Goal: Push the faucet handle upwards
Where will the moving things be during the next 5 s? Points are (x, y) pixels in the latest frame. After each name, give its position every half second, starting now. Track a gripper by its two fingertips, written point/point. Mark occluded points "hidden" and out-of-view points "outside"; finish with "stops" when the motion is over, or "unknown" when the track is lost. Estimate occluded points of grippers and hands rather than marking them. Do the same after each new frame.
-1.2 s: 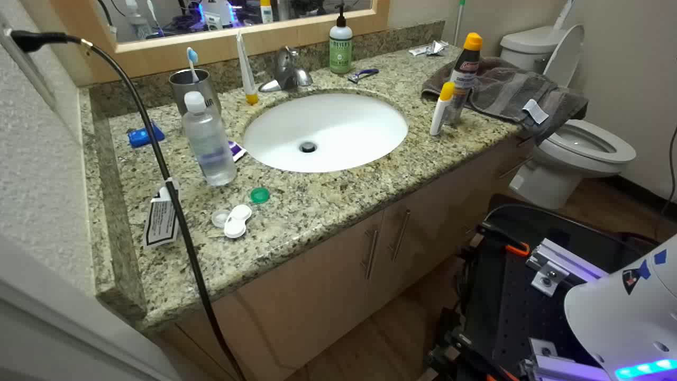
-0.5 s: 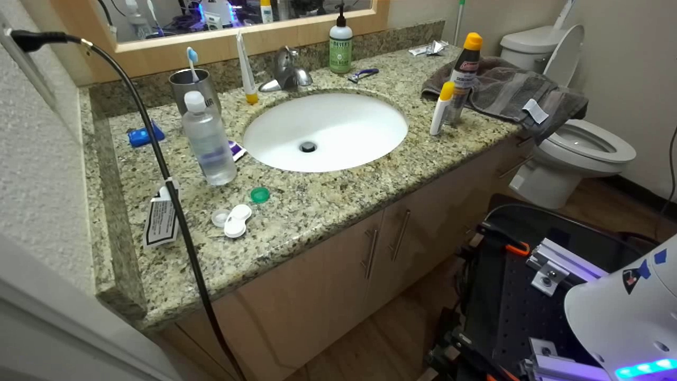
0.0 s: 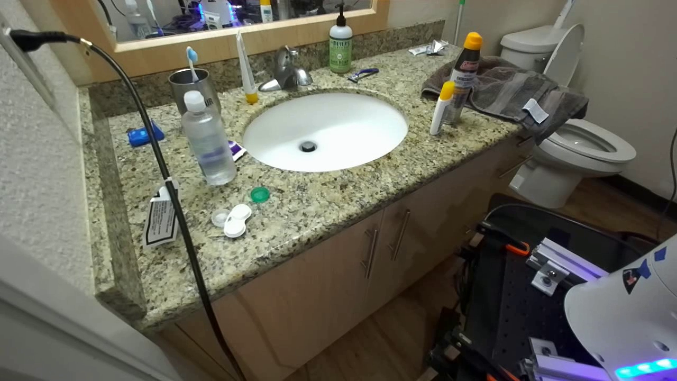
robot gripper: outside outside outside outside outside outside (273, 49)/(311, 42) (279, 62)/(312, 56) (285, 65)/(305, 61) (286, 60)/(299, 59) (280, 44)/(293, 44)

